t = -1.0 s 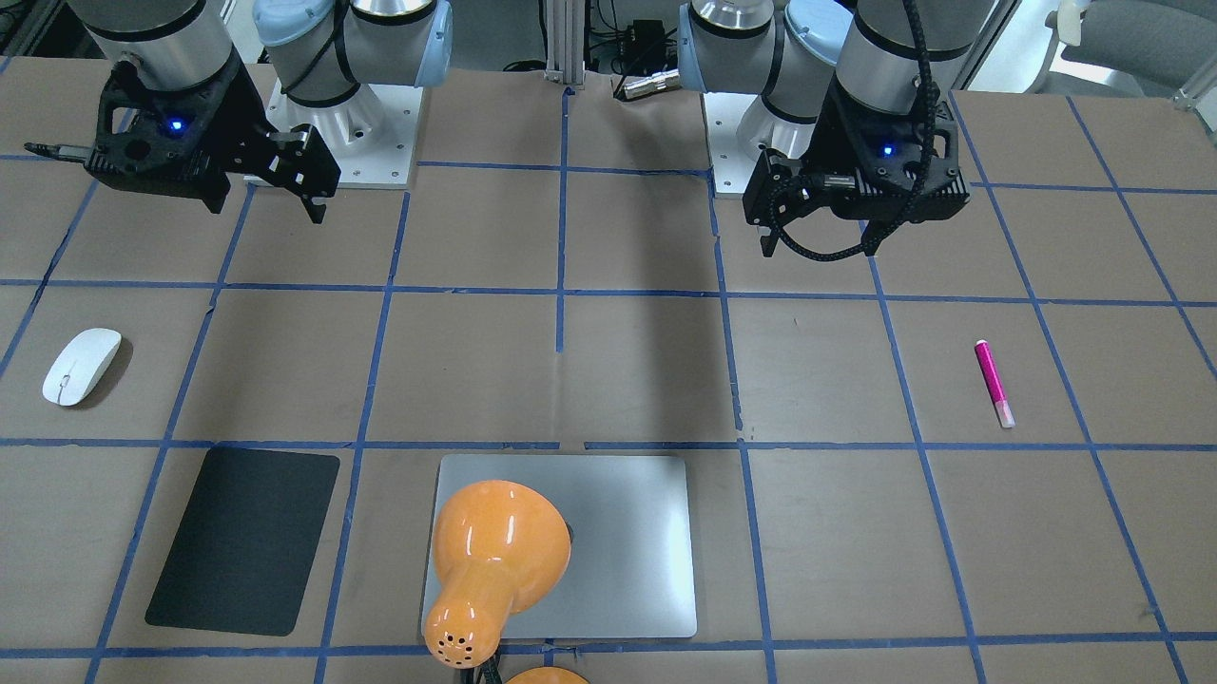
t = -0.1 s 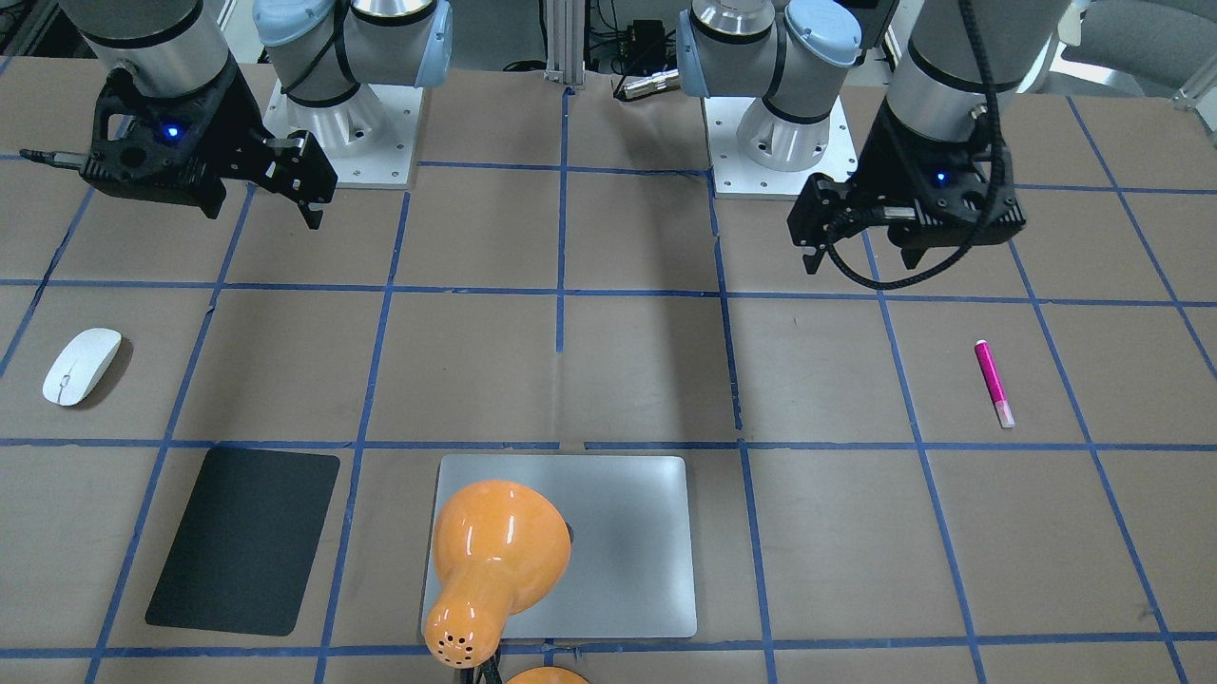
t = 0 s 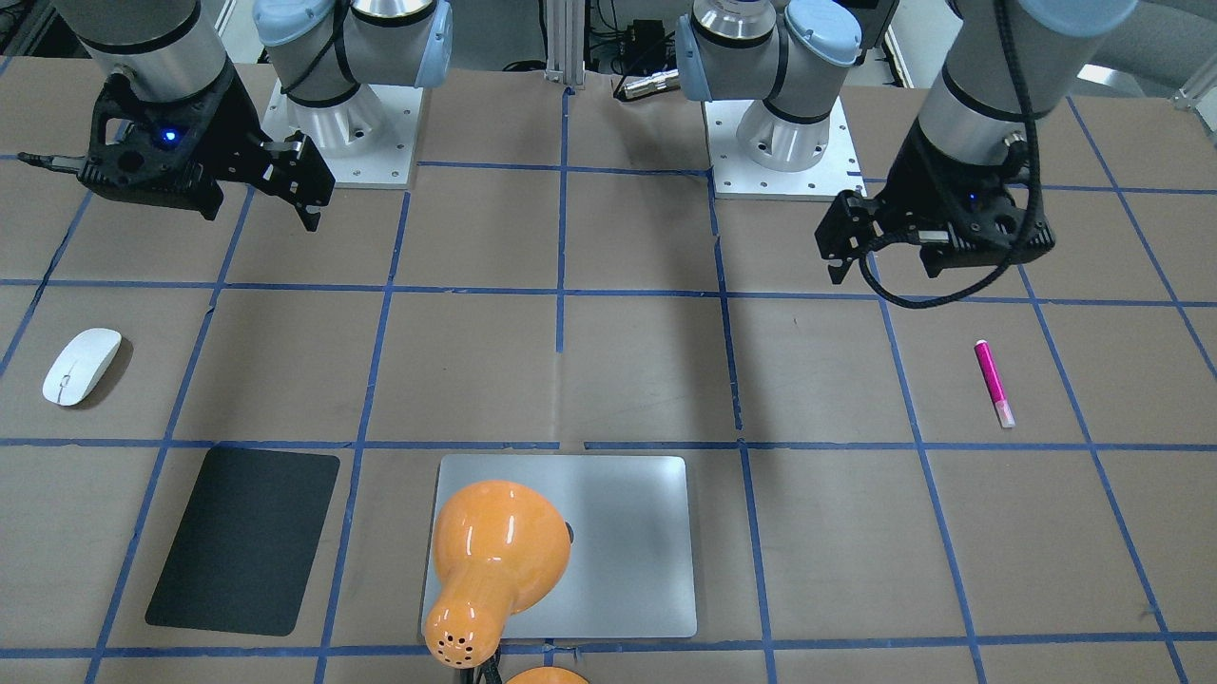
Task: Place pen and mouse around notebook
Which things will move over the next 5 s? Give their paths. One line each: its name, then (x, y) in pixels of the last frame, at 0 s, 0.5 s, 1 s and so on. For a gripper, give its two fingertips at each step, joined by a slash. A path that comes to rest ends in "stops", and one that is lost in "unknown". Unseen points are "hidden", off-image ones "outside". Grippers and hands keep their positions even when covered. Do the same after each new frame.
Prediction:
pink pen: (995, 384) (995, 384) (995, 384) (995, 384) (998, 385) (1002, 387) (999, 390) (996, 393) (995, 395) (958, 391) (841, 379)
robot's left gripper: (921, 271)/(835, 276) (992, 315)/(918, 316) (1010, 353)/(946, 353) (1014, 373)/(957, 370) (991, 380)/(966, 380) (985, 383)/(980, 383) (982, 386)/(977, 386) (991, 387)/(964, 386) (988, 388)/(972, 388) (987, 389)/(972, 389) (897, 391)/(883, 396)
robot's right gripper: (311, 224)/(219, 215) (230, 253)/(143, 235) (85, 311)/(9, 286) (67, 346)/(1, 323) (94, 365)/(32, 342) (109, 374)/(50, 352) (107, 374)/(50, 352) (107, 373)/(51, 351) (107, 373)/(52, 351) (109, 375)/(57, 354) (104, 374)/(66, 358)

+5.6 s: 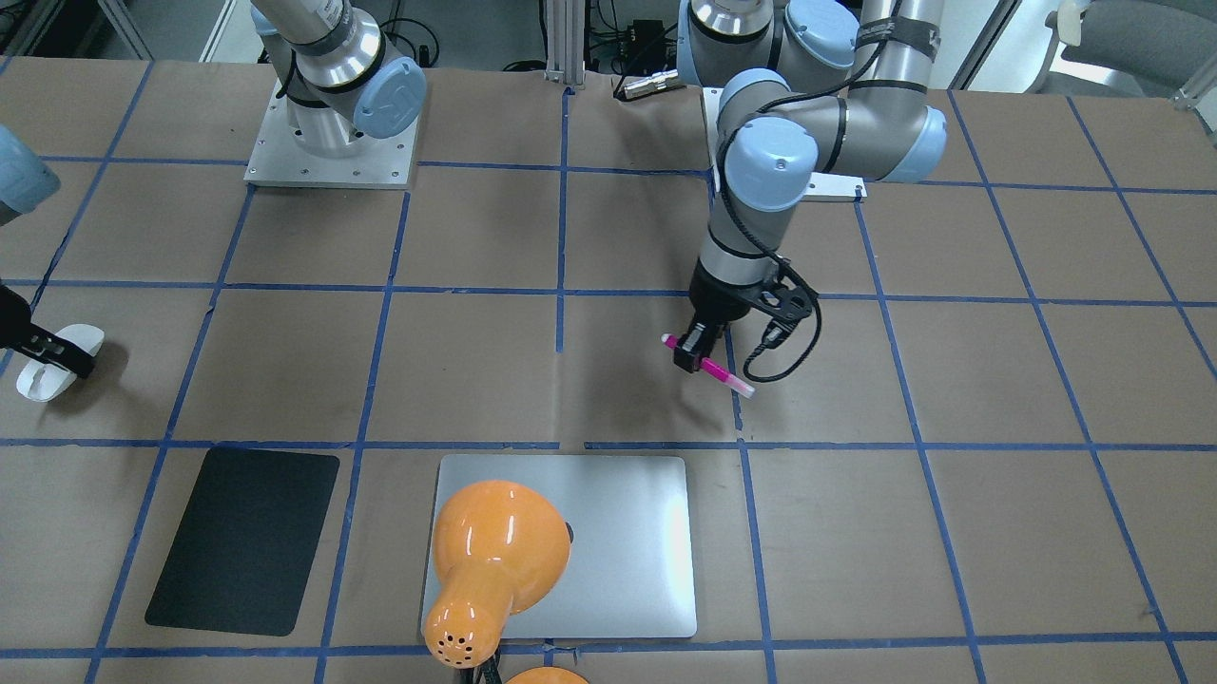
pink pen: (707, 365) (647, 370) (586, 376) (542, 383) (544, 395) (545, 407) stops
white computer mouse: (59, 363) (78, 405) (97, 447) (122, 485) (164, 513) (206, 541) (227, 554) stops
robot's left gripper: (702, 359)/(694, 369) (575, 345)/(570, 358) (542, 362)/(538, 376) (532, 376)/(529, 390) (550, 375)/(543, 407) (619, 357)/(597, 413) (749, 286)/(689, 325) (802, 243)/(714, 233) (839, 231)/(747, 218) stops
robot's right gripper: (88, 373)/(51, 358) (61, 402)/(16, 390) (109, 444)/(58, 438) (179, 492)/(127, 486) (241, 523)/(192, 518) (258, 542)/(209, 538) (262, 554)/(213, 550) (277, 539)/(197, 535) (290, 396)/(200, 393) (298, 237)/(204, 231) (319, 206)/(223, 203)

